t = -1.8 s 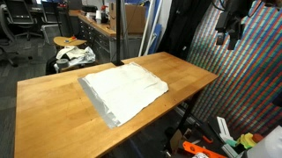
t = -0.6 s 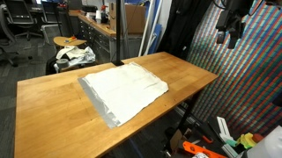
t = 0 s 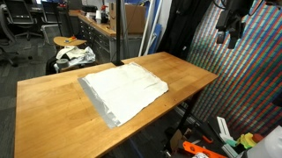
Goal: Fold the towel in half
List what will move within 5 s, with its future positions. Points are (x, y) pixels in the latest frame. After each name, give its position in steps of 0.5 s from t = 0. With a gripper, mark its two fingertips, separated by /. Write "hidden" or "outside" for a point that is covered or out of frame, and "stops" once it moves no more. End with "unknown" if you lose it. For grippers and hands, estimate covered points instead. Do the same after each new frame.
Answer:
gripper: (231, 49)/(221, 44) (231, 49)/(221, 44) (224, 52)/(213, 46) (208, 53)/(197, 48) (197, 57)/(185, 53) (190, 59)/(178, 57) (188, 65)/(176, 64) (185, 70)/(174, 70) (181, 74)/(170, 74) (175, 77)/(164, 76) (172, 80)/(161, 80)

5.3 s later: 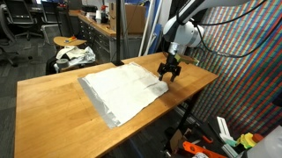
gripper: (172, 82)/(161, 81) (170, 84)/(159, 83) (169, 85)/(159, 84) (168, 86)/(158, 85) (169, 87)/(159, 85) (166, 88)/(157, 85) (164, 88)/(156, 85) (161, 88)/(158, 87) (159, 86)/(157, 85) (156, 84)/(154, 84) (155, 85)/(154, 85)

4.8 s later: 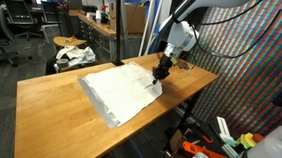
gripper: (156, 85)/(154, 84) (153, 86)/(152, 86) (149, 87)/(147, 88) (146, 88)/(145, 88) (145, 90)/(143, 90) (140, 90)/(138, 90) (136, 87)/(135, 86) (135, 82)/(133, 82) (140, 86)/(134, 86) (146, 86)/(135, 83) (146, 93)/(135, 91)

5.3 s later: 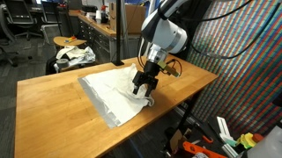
gripper: (147, 97)/(136, 95) (152, 101)/(141, 98) (155, 98)/(145, 95) (156, 94)/(146, 90) (158, 82)/(148, 79) (157, 78)/(146, 81) (154, 84)/(141, 90) (146, 88)/(130, 94) (139, 88)/(124, 93) (139, 90)/(124, 93) (140, 92)/(130, 95)

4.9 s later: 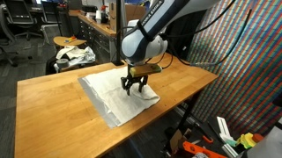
gripper: (140, 92)/(129, 95) (138, 93)/(136, 94) (138, 88)/(136, 89) (140, 81)/(137, 82) (148, 88)/(137, 92) (146, 95)/(138, 98) (143, 97)/(142, 97) (142, 94)/(142, 94) (142, 89)/(141, 89) (143, 91)/(143, 91) (143, 96)/(143, 96)

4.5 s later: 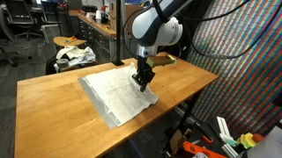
gripper: (143, 91)/(143, 91) (143, 96)/(142, 96) (137, 91)/(136, 91) (138, 76)/(137, 76) (143, 69)/(142, 68) (148, 64)/(147, 64) (154, 67)/(154, 67) (164, 76)/(163, 76) (166, 84)/(164, 83) (168, 74)/(160, 70) (160, 74)/(150, 70)

